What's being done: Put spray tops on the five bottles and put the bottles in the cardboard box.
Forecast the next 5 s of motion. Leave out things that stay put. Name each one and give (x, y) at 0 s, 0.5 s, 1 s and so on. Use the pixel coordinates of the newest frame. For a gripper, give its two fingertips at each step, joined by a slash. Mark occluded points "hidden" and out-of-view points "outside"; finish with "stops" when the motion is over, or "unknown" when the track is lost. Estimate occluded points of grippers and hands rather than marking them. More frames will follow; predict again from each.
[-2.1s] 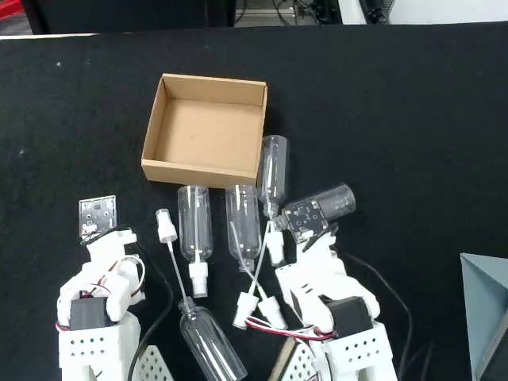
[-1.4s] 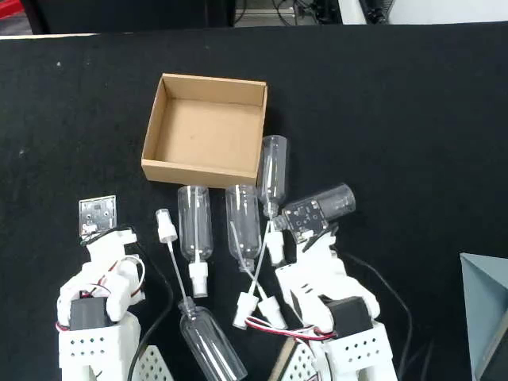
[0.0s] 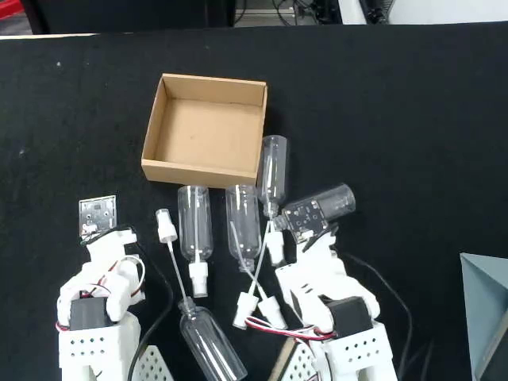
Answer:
right gripper: (296, 259)/(304, 256) (296, 259)/(304, 256) (296, 259)/(304, 256) (297, 262)/(303, 256) (304, 264)/(310, 257) (309, 257)/(314, 250) (302, 223)/(307, 213) (296, 221)/(302, 200) (299, 225)/(306, 189) (303, 226)/(308, 189) (306, 227)/(309, 191)

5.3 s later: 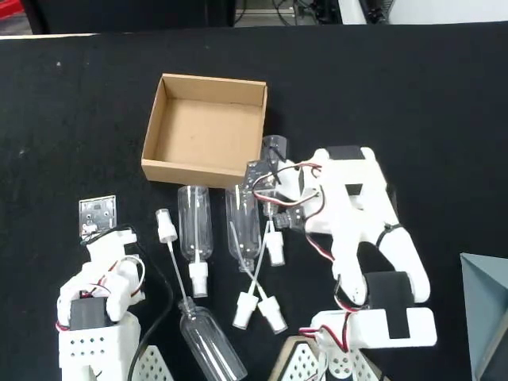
clear plastic bottle: (317, 210) (319, 214) (320, 213) (320, 213) (320, 213) (320, 212) (320, 215) (322, 228) (325, 245) (317, 236) (296, 217)
right gripper: (308, 228)/(310, 193) (305, 229)/(318, 195) (302, 226)/(325, 196) (302, 227)/(320, 196) (303, 227)/(315, 196) (304, 227)/(314, 196) (305, 229)/(314, 199) (306, 240)/(315, 211) (306, 252)/(316, 226) (298, 241)/(316, 220) (279, 221)/(304, 202)

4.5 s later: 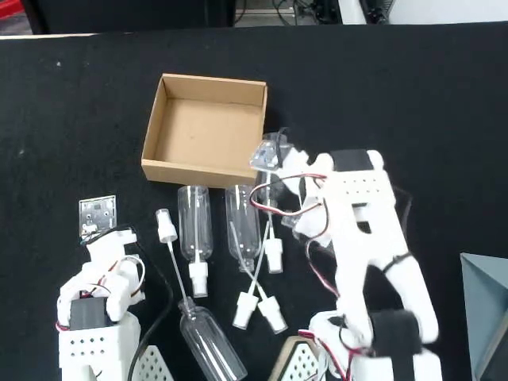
clear plastic bottle: (317, 236) (296, 217) (287, 200) stops
left gripper: (111, 256)/(121, 254) (111, 256)/(121, 254) (111, 256)/(121, 254) (111, 256)/(121, 254) (109, 244)/(120, 243) (105, 224)/(115, 223) (101, 219)/(122, 218) (100, 221)/(129, 221) (118, 229)/(147, 232) (132, 229)/(160, 230) (135, 223)/(162, 222)
right gripper: (298, 241)/(316, 220) (279, 221)/(304, 202) (268, 203)/(297, 186) (268, 201)/(300, 184) stops

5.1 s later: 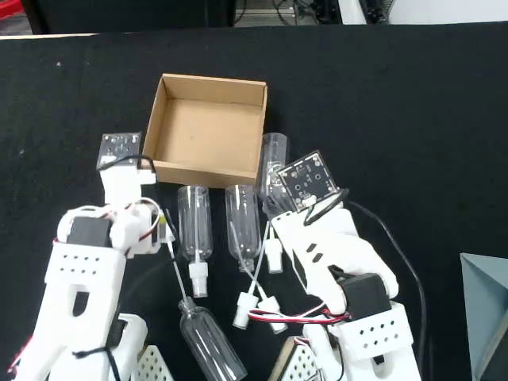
white spray top with tube: (169, 240) (169, 240) (169, 240) (169, 240) (169, 240) (169, 240) (165, 240) (163, 240) (157, 234) (152, 224) (148, 218)
left gripper: (135, 221)/(163, 220) (137, 215)/(164, 212) (138, 213)/(166, 210) (143, 215)/(170, 213) (153, 220)/(176, 217) (155, 220)/(176, 215) (157, 225)/(174, 221) (157, 224)/(172, 221) (150, 216)/(165, 212) (141, 206)/(156, 202) (135, 203)/(151, 198)

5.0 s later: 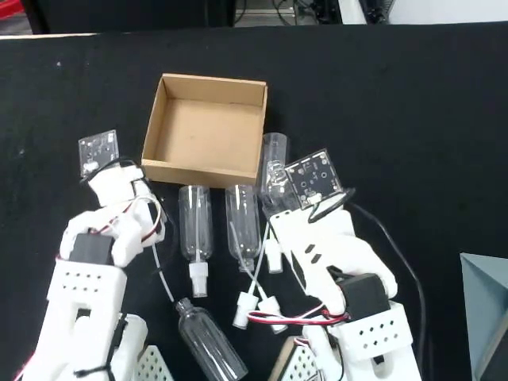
clear plastic bottle: (287, 201) (291, 199) (285, 205) (284, 206) (282, 207) (274, 210) (264, 213) (249, 220) stops
white spray top with tube: (148, 218) (145, 203) (143, 195) (137, 169) (129, 147) (124, 130) (116, 119) (113, 113) (139, 117) (162, 121) (169, 121)
left gripper: (135, 203)/(151, 198) (136, 193)/(156, 187) (135, 185)/(155, 179) (126, 161)/(148, 154) (115, 136)/(139, 129) (108, 119)/(134, 111) (98, 109)/(126, 99) (95, 105)/(123, 92) (122, 108)/(150, 97) (144, 110)/(174, 102) (151, 110)/(181, 102)
right gripper: (264, 198)/(300, 182) (264, 193)/(302, 177) (258, 197)/(296, 180) (257, 198)/(295, 181) (256, 199)/(294, 182) (248, 205)/(285, 186) (238, 209)/(275, 187) (224, 219)/(259, 194) (222, 221)/(257, 195) stops

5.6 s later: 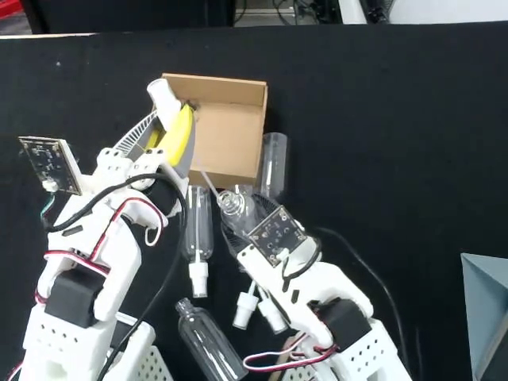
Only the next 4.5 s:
clear plastic bottle: (247, 222) (247, 222) (247, 222) (247, 221) (248, 219) (249, 216) (250, 216) (251, 215) (254, 212) (257, 209)
white spray top with tube: (178, 122) (179, 121) (183, 125) (194, 136) (209, 147) (214, 153) (224, 164) (233, 173) (237, 174) (241, 175)
left gripper: (159, 110)/(189, 102) (160, 108)/(190, 102) (164, 111)/(194, 105) (179, 123)/(208, 117) (196, 135)/(224, 131) (202, 143)/(229, 140) (212, 155)/(239, 155) (220, 166)/(247, 169) (221, 174)/(254, 182) (223, 182)/(261, 195)
right gripper: (221, 222)/(255, 195) (221, 222)/(255, 195) (221, 222)/(255, 195) (220, 220)/(254, 192) (221, 217)/(255, 189) (223, 213)/(257, 187) (224, 213)/(258, 187) (225, 212)/(259, 186) (228, 208)/(263, 183) (231, 204)/(267, 179)

